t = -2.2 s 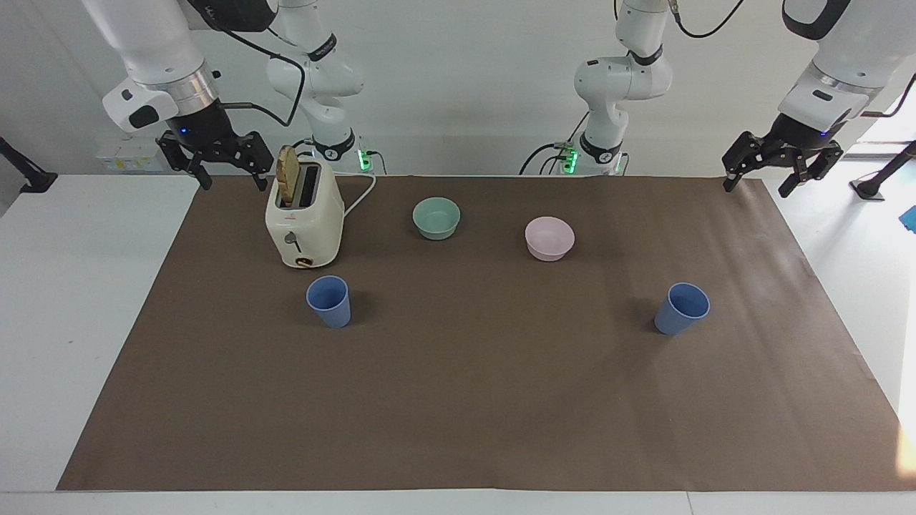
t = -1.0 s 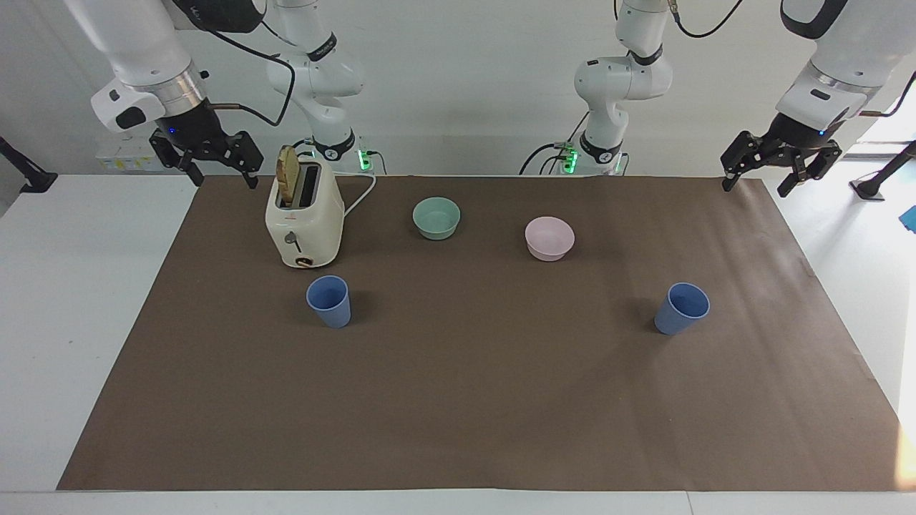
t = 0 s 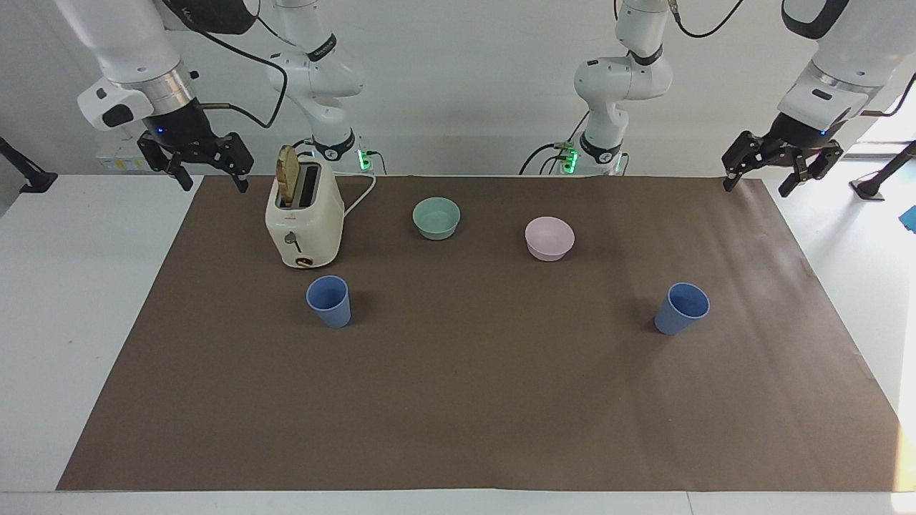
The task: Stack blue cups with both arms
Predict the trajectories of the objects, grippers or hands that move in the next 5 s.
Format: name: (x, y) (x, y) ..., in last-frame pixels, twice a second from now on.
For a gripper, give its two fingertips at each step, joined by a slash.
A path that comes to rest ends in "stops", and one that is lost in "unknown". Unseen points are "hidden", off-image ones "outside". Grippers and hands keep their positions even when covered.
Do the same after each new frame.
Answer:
robot's left gripper: (731, 188)/(783, 193) (731, 188)/(783, 193) (731, 188)/(783, 193) (731, 188)/(783, 193) (732, 190)/(784, 194) (722, 234)/(772, 239) (702, 281)/(747, 286) (688, 303)/(730, 307) (687, 308)/(718, 307) (704, 311)/(706, 311) (657, 309)/(659, 309)

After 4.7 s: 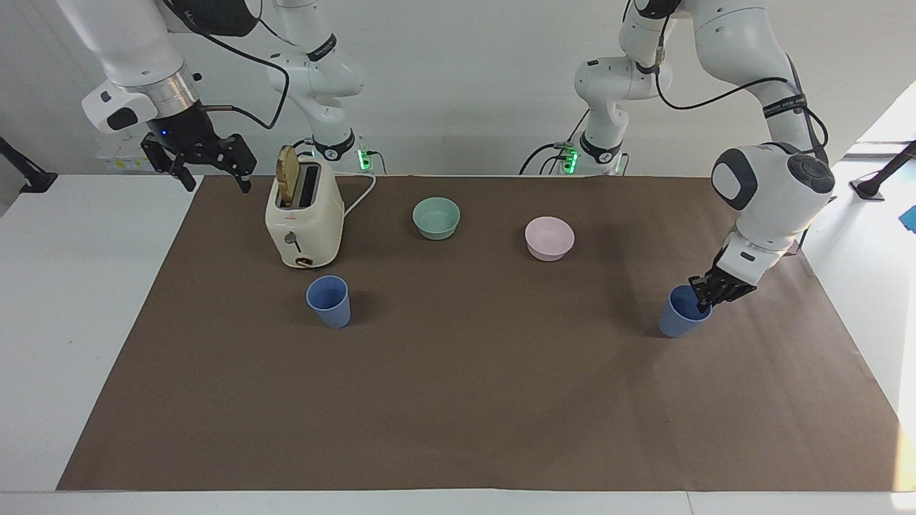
blue cup: (684, 310) (668, 309) (541, 303) (509, 300) (501, 296) stops
robot's left gripper: (699, 309)/(701, 309) (619, 305)/(622, 305) (552, 299)/(554, 299) (525, 300)/(527, 300) (511, 296)/(524, 295) (528, 291)/(568, 289) (628, 253)/(673, 256) (717, 217)/(768, 223) (723, 208)/(776, 214) (716, 208)/(769, 214) (716, 201)/(769, 208)
robot's right gripper: (194, 187)/(245, 189) (195, 187)/(246, 189) (195, 186)/(246, 188) (195, 186)/(246, 188) (195, 186)/(246, 188) (209, 213)/(259, 214) (258, 264)/(302, 264) (279, 283)/(321, 283) (283, 291)/(324, 292) (303, 297)/(313, 297) (329, 288)/(331, 288)

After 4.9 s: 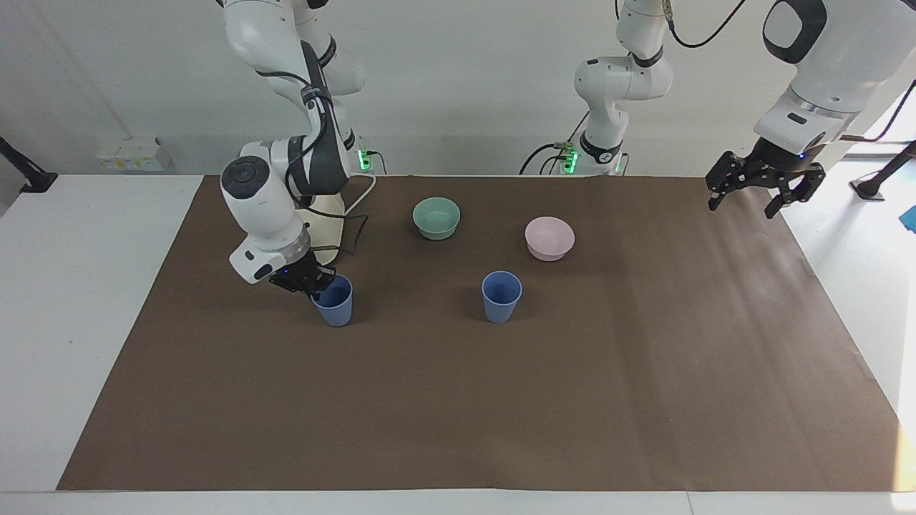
blue cup: (332, 300) (360, 285) (440, 261) (482, 265) (505, 272) (503, 285) stops
robot's right gripper: (326, 291)/(328, 291) (386, 265)/(388, 265) (455, 244)/(457, 244) (486, 254)/(488, 254) (485, 264)/(487, 264) (482, 273)/(485, 274) (468, 278)/(496, 279) (418, 252)/(464, 255) (302, 199)/(354, 203) (237, 179)/(289, 181) (229, 179)/(280, 181)

